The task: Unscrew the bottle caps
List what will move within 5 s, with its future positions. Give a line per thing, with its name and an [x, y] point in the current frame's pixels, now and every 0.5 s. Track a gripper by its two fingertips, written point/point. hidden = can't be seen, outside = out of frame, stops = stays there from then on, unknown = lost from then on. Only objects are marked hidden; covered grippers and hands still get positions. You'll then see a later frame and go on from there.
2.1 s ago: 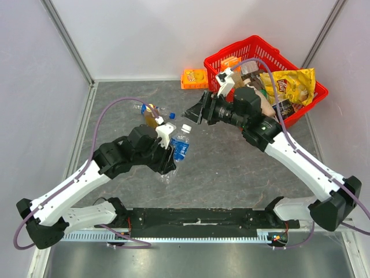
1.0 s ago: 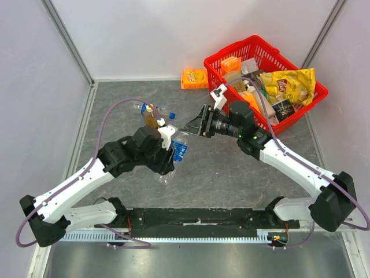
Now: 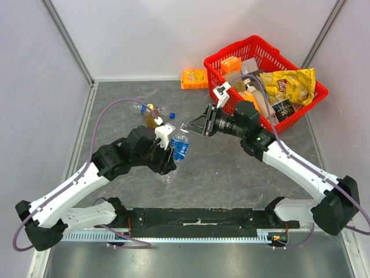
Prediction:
clear water bottle with blue label: [176, 153] [179, 158] [186, 170] [188, 173] [186, 168] [180, 154] [175, 147] [175, 147] [175, 147] [175, 148] [177, 153]
white and blue bottle cap: [185, 127] [187, 128] [197, 143] [202, 147] [199, 141] [189, 126] [183, 120] [183, 120] [183, 121] [183, 122] [185, 126]
robot's left gripper: [169, 162]/[176, 167] [178, 165]/[182, 172] [187, 178]/[186, 187] [190, 181]/[188, 190] [186, 179]/[187, 186] [175, 160]/[180, 167] [167, 154]/[174, 159] [165, 154]/[173, 159] [165, 155]/[173, 160] [164, 156]/[172, 160] [169, 160]/[175, 166]
robot's right gripper: [184, 127]/[186, 126] [186, 128]/[185, 125] [198, 145]/[195, 139] [202, 148]/[199, 141] [205, 140]/[201, 116] [199, 120]/[207, 107] [186, 119]/[196, 114] [184, 122]/[191, 120] [182, 119]/[186, 119] [183, 121]/[184, 121] [184, 123]/[184, 121]

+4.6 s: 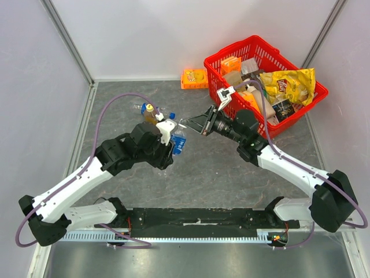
clear water bottle with blue label: [175, 148] [178, 155] [181, 165] [184, 172] [183, 167] [176, 158] [169, 149] [170, 150] [170, 150] [172, 151] [177, 158]
white and blue bottle cap: [183, 123] [186, 127] [192, 136] [197, 143] [194, 139] [186, 131] [177, 123] [178, 124] [179, 124] [179, 125] [184, 130]
robot's left gripper: [165, 156]/[172, 161] [173, 163]/[178, 169] [183, 178]/[183, 186] [186, 183]/[184, 191] [184, 176]/[184, 184] [172, 165]/[177, 172] [161, 156]/[168, 161] [161, 156]/[168, 162] [161, 156]/[168, 162] [165, 157]/[171, 163] [174, 165]/[178, 172]
robot's right gripper: [183, 122]/[184, 121] [185, 125]/[185, 123] [195, 141]/[193, 137] [198, 144]/[195, 139] [214, 154]/[199, 126] [191, 120]/[194, 102] [176, 119]/[186, 115] [176, 120]/[182, 119] [176, 122]/[179, 121] [178, 122]/[180, 121] [181, 128]/[180, 125]

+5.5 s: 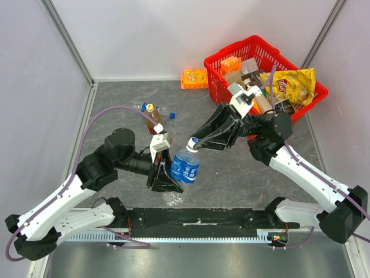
clear water bottle with blue label: [183, 171] [186, 177] [187, 176] [182, 167] [175, 157] [174, 154] [174, 155] [174, 155] [174, 155] [177, 159] [182, 169]
white and blue bottle cap: [193, 143] [201, 150] [202, 149] [195, 141] [185, 132] [183, 130] [183, 131] [183, 131] [183, 131] [186, 133] [194, 140]
robot's left gripper: [184, 181]/[183, 189] [187, 187]/[184, 195] [187, 186]/[184, 193] [181, 175]/[183, 182] [166, 161]/[172, 166] [166, 162]/[172, 167] [166, 163]/[173, 168] [166, 163]/[173, 168] [166, 163]/[173, 169] [172, 166]/[177, 172] [182, 179]/[182, 187]
robot's right gripper: [193, 144]/[190, 137] [203, 153]/[199, 145] [208, 162]/[193, 136] [203, 131]/[203, 105] [190, 116]/[203, 107] [180, 122]/[190, 117] [179, 129]/[186, 126] [180, 130]/[185, 128] [181, 129]/[184, 129] [183, 130]/[184, 128] [192, 141]/[190, 135]

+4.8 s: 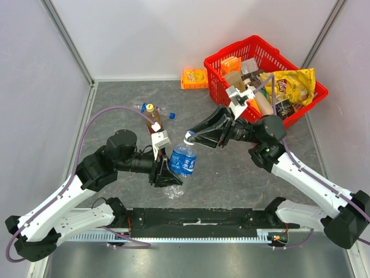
clear water bottle with blue label: [181, 165] [183, 177] [184, 181] [178, 178] [172, 142] [165, 137] [160, 139] [157, 141] [162, 145] [172, 150] [174, 150]
white and blue bottle cap: [190, 137] [201, 146] [202, 143] [194, 131] [191, 144] [191, 151] [191, 156] stops
robot's left gripper: [181, 174]/[183, 182] [182, 185]/[180, 193] [183, 189]/[180, 197] [178, 187]/[176, 195] [174, 152]/[179, 157] [162, 148]/[169, 151] [159, 149]/[166, 152] [155, 151]/[162, 153] [158, 155]/[165, 158] [169, 159]/[176, 163] [172, 158]/[178, 163]
robot's right gripper: [188, 137]/[187, 132] [200, 148]/[196, 141] [201, 145]/[197, 138] [191, 131]/[192, 126] [189, 144]/[192, 141] [190, 151]/[194, 148] [185, 157]/[195, 150] [184, 155]/[198, 145] [183, 142]/[191, 128] [177, 132]/[179, 124] [177, 125]/[177, 124]

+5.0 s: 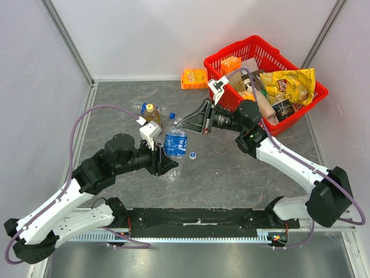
clear water bottle with blue label: [175, 150] [176, 153] [188, 152] [204, 147] [210, 142] [210, 138] [210, 139] stops
robot's left gripper: [172, 159]/[178, 163] [170, 158]/[180, 167] [163, 154]/[176, 163] [164, 156]/[176, 165] [165, 158]/[177, 167] [166, 159]/[178, 168] [168, 161]/[180, 169] [169, 161]/[180, 169] [167, 159]/[179, 167] [153, 150]/[171, 155] [138, 132]/[158, 131]
robot's right gripper: [177, 125]/[177, 124] [177, 128]/[177, 126] [186, 130]/[188, 127] [204, 132]/[208, 129] [209, 129]/[213, 126] [207, 127]/[211, 124] [208, 131]/[212, 128] [205, 135]/[218, 125] [207, 134]/[224, 122] [208, 122]/[226, 109] [205, 121]/[223, 109]

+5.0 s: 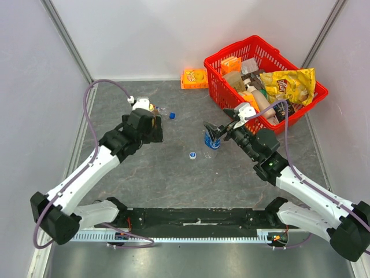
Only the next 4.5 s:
amber tea bottle with yellow cap: [153, 119] [153, 119] [153, 119] hidden hidden hidden [170, 143] [174, 151] [177, 157] [179, 158]
robot's left gripper: [138, 133]/[159, 132] [145, 127]/[164, 126] [146, 125]/[163, 124] [151, 125]/[163, 124] [152, 124]/[163, 124] [156, 124]/[167, 126] [167, 149]/[174, 156] [173, 159]/[176, 167] [176, 162]/[178, 170] [176, 164]/[179, 171]
robot's right gripper: [205, 121]/[223, 109] [208, 120]/[226, 108] [212, 118]/[231, 107] [212, 119]/[231, 108] [213, 121]/[232, 110] [210, 115]/[228, 101] [189, 129]/[197, 110] [177, 138]/[178, 123] [167, 141]/[168, 131] [164, 135]/[164, 134]

